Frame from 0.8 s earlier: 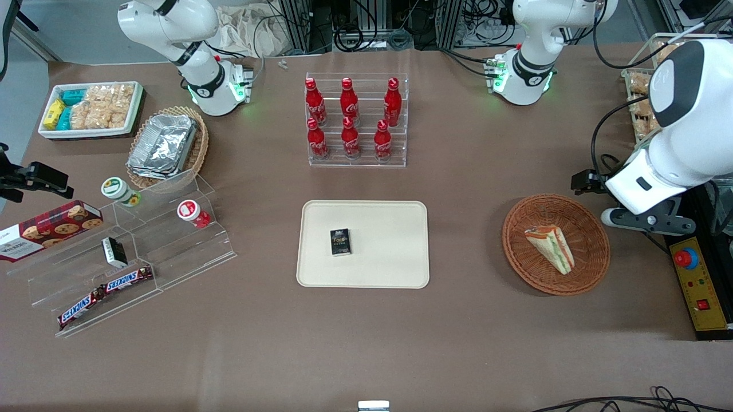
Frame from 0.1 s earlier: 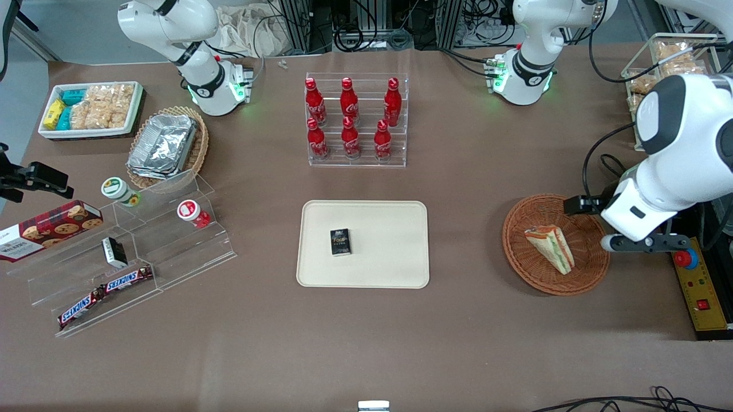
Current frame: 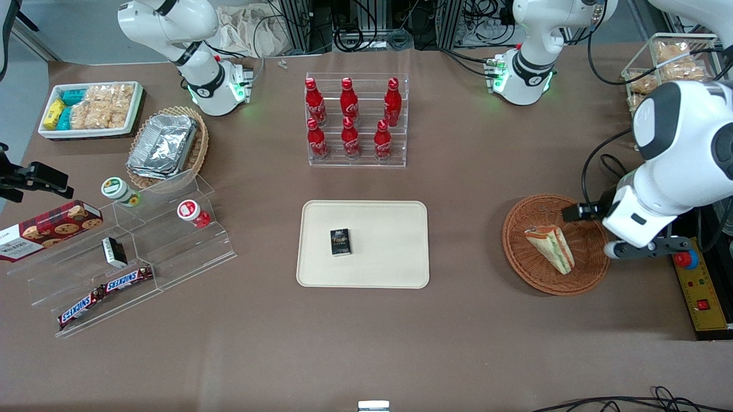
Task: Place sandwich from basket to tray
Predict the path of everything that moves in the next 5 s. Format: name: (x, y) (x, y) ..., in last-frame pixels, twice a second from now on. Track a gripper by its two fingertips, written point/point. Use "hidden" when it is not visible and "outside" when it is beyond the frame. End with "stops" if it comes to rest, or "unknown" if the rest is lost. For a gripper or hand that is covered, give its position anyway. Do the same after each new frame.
wrapped triangular sandwich: (551, 246) (551, 246) (551, 246) (551, 246) (550, 247) (550, 247) hidden hidden hidden hidden (405, 241)
right gripper: (610, 247)/(641, 244) (611, 267)/(630, 253) (581, 267)/(591, 248) (567, 263)/(579, 247) (559, 260)/(570, 247) (534, 253)/(545, 245) (486, 245)/(498, 239) (442, 238)/(456, 234) (440, 245)/(459, 245) (438, 253)/(461, 255) (436, 260)/(464, 264)

